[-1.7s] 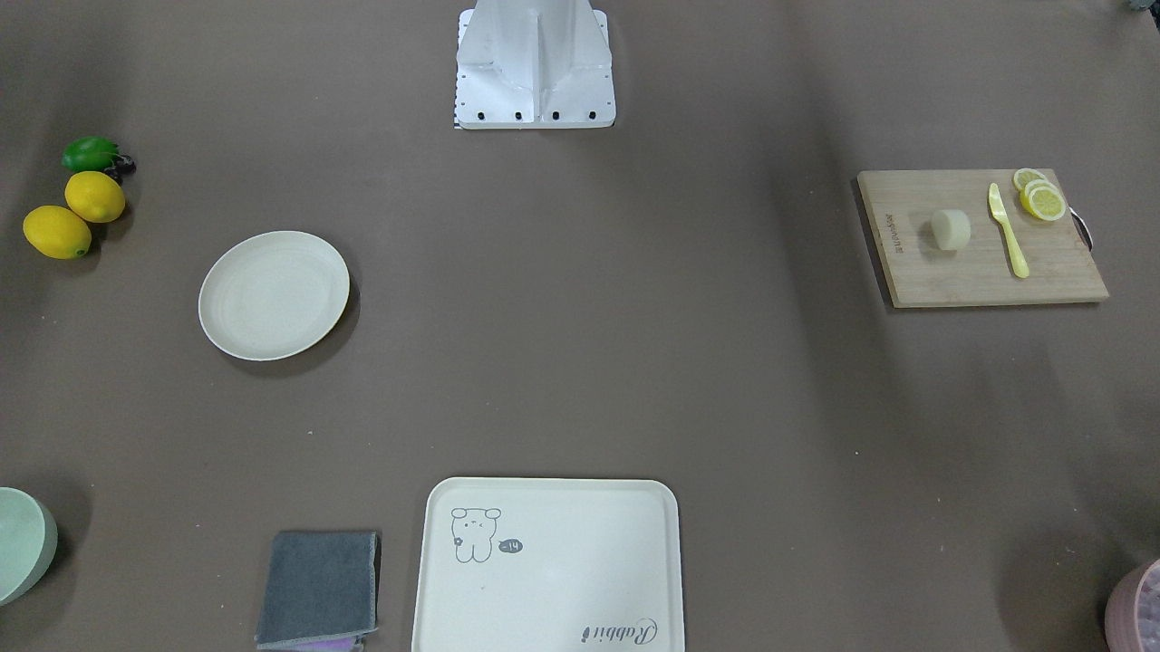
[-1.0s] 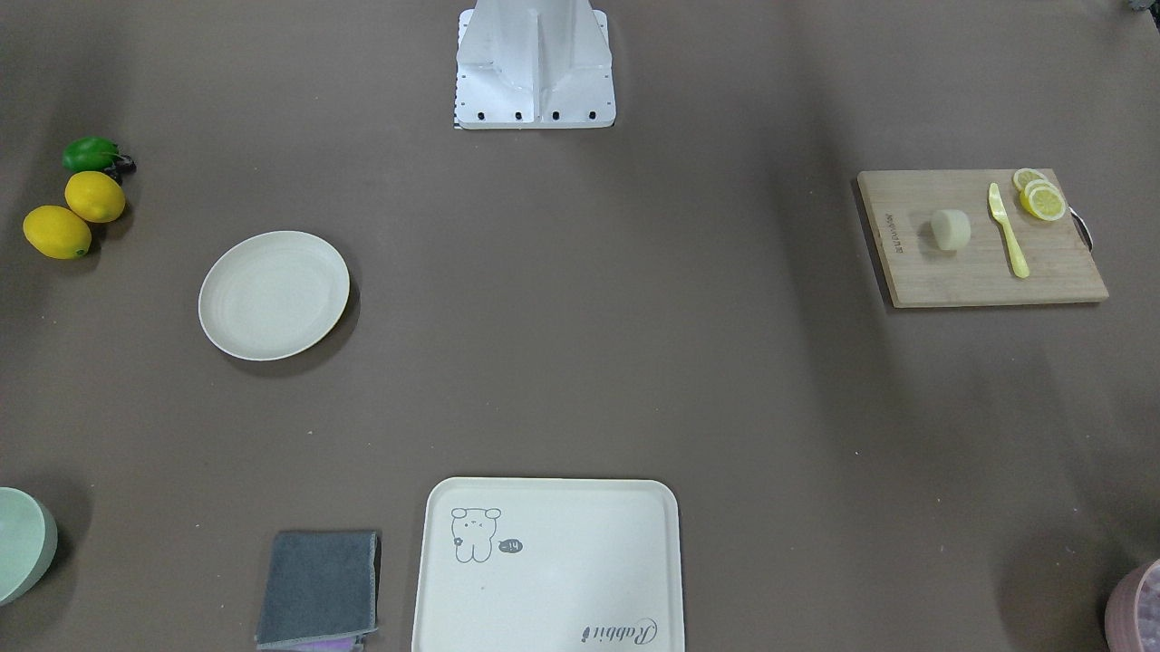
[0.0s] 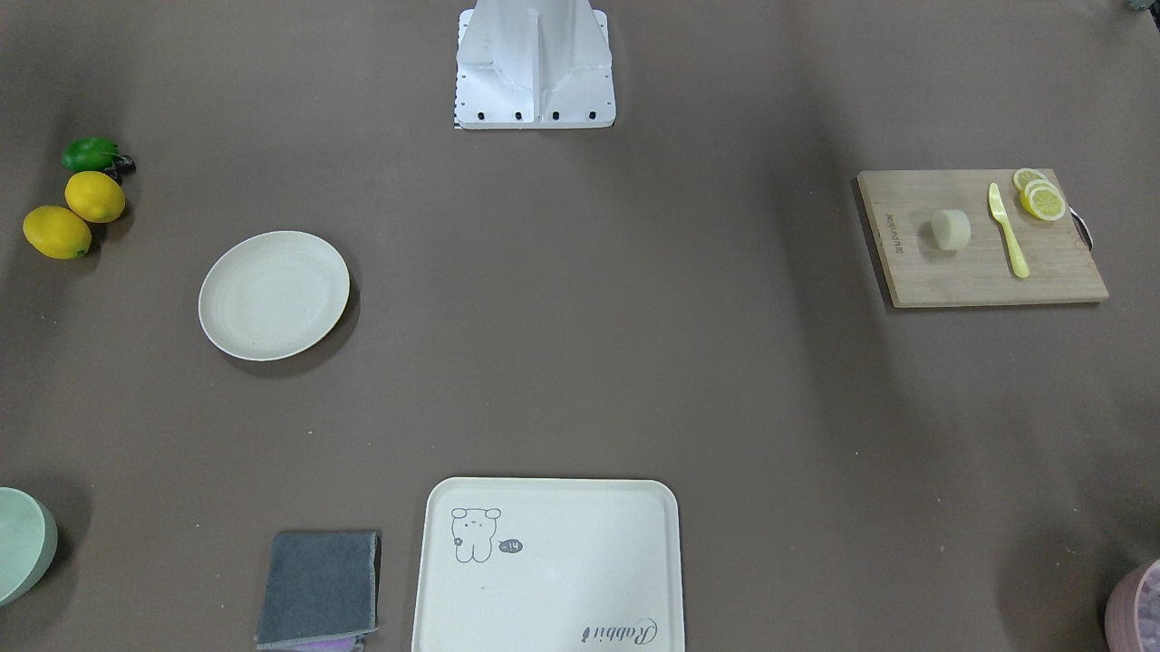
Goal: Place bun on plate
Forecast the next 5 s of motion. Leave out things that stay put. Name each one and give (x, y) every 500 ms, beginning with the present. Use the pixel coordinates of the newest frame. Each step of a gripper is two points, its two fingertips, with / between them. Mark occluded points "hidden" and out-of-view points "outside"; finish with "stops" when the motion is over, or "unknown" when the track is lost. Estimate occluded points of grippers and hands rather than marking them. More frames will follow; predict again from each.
round white plate: (274, 295) (274, 295) (274, 295) (274, 295) (274, 295) (274, 295) (274, 295) (274, 295) (279, 295) (284, 295) (355, 290)
robot's left gripper: outside outside outside outside outside outside/(1122, 214) outside/(1107, 213) outside/(1104, 208) outside/(1103, 205) outside/(1102, 203) (1150, 233)/(1085, 209)
robot's right gripper: outside outside outside outside outside outside (67, 223)/(5, 229) (202, 277)/(147, 280) (242, 292)/(204, 295) (229, 281)/(215, 283) (245, 280)/(243, 281)

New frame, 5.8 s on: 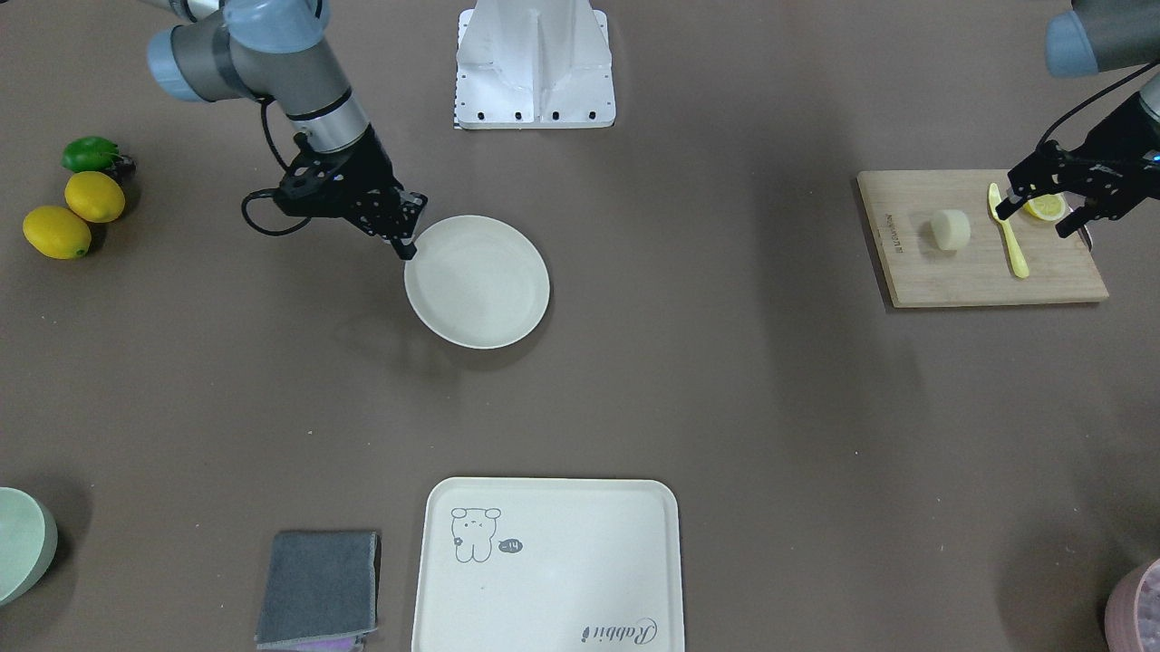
round white plate: (477, 281) (500, 272) (524, 264) (542, 257) stops
pale steamed bun: (950, 228) (950, 228) (950, 228) (951, 229) (941, 231) (846, 238) (751, 244) (659, 249) (588, 244) (529, 244) (518, 266)
robot's left gripper: (1058, 233)/(1001, 216) (986, 241)/(932, 229) (985, 239)/(930, 230) (984, 229)/(929, 221) (967, 234)/(938, 230) (930, 232)/(925, 231) (836, 259)/(831, 258) (658, 249)/(654, 248) (568, 234)/(563, 233) (553, 243)/(523, 236) (565, 241)/(509, 229)
robot's right gripper: (413, 259)/(412, 258) (484, 231)/(481, 230) (498, 224)/(460, 221) (396, 250)/(329, 243) (194, 280)/(116, 277) outside outside outside outside stops

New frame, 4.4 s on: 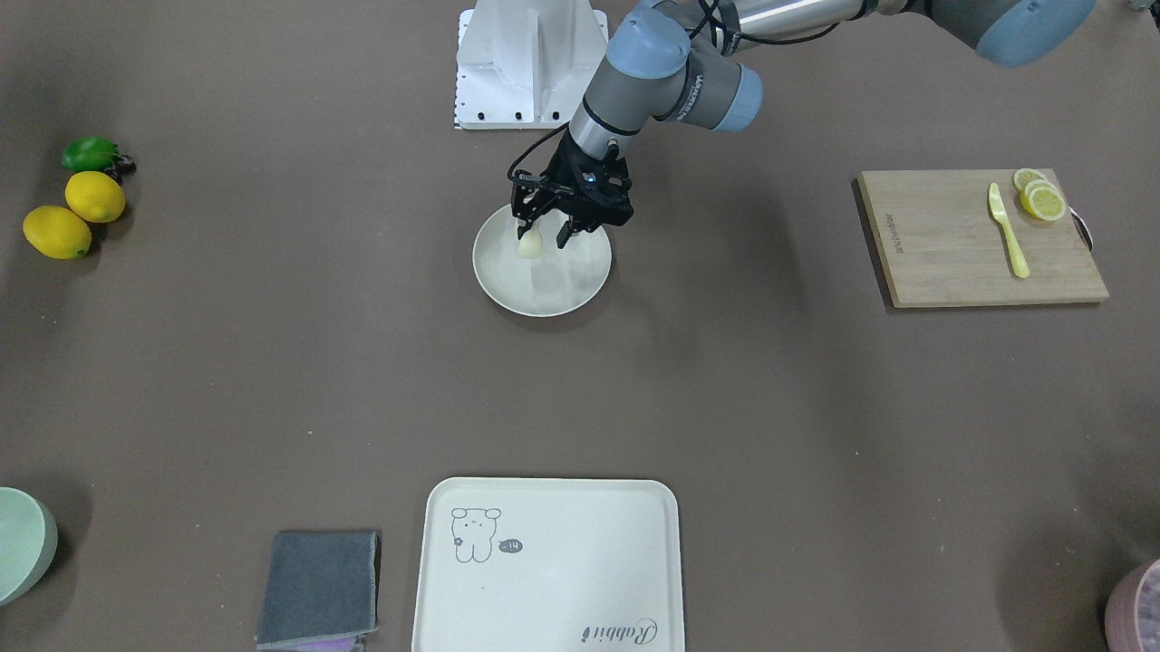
pale steamed bun: (531, 239) (520, 264) stops
robot's left gripper: (550, 242)/(529, 237) (565, 241)/(509, 229) (570, 241)/(513, 230) (686, 226)/(619, 218) (991, 258)/(907, 244) outside outside outside outside stops

